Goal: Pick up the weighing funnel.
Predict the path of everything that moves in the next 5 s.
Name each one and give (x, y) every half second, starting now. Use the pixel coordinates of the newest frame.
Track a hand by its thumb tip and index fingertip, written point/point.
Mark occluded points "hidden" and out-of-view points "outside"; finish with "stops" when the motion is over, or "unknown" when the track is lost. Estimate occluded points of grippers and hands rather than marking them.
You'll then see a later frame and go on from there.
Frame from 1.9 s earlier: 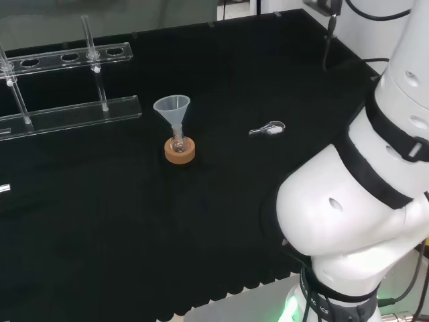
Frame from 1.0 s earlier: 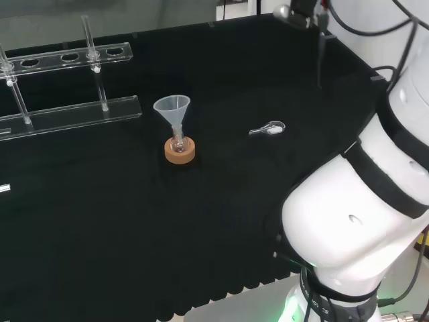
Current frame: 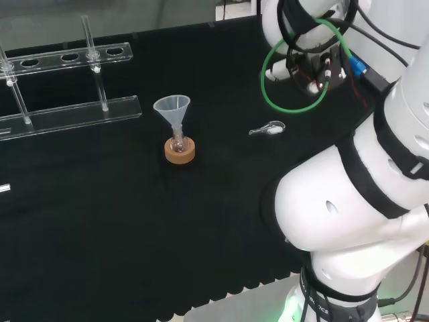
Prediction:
five-fingered robot hand: (266, 75)/(270, 46) (280, 70)/(282, 37) (294, 64)/(294, 29) (287, 92)/(286, 61) (284, 111)/(282, 84) (275, 120)/(273, 94) (270, 128)/(270, 101) (268, 130)/(268, 104) (267, 131)/(267, 105) (266, 135)/(268, 108) (267, 137)/(269, 111)

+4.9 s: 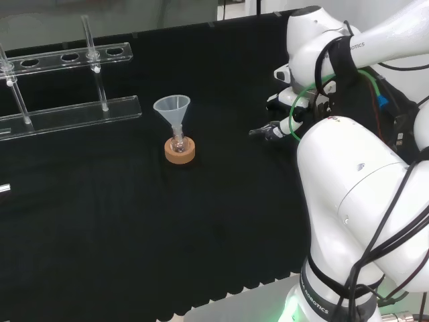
clear glass weighing funnel: (269, 128) (268, 128) (268, 127) (267, 127) (261, 125) (255, 123) (253, 116) (252, 97) (250, 68) (256, 29) (245, 12)
five-fingered robot hand: (267, 137)/(269, 111) (266, 136)/(269, 113) (265, 136)/(270, 116) (265, 135)/(271, 118) (257, 134)/(263, 118) (251, 132)/(257, 116) (250, 126)/(256, 109) (250, 108)/(256, 90) (249, 82)/(257, 62) (254, 44)/(263, 24) (241, 29)/(250, 8)

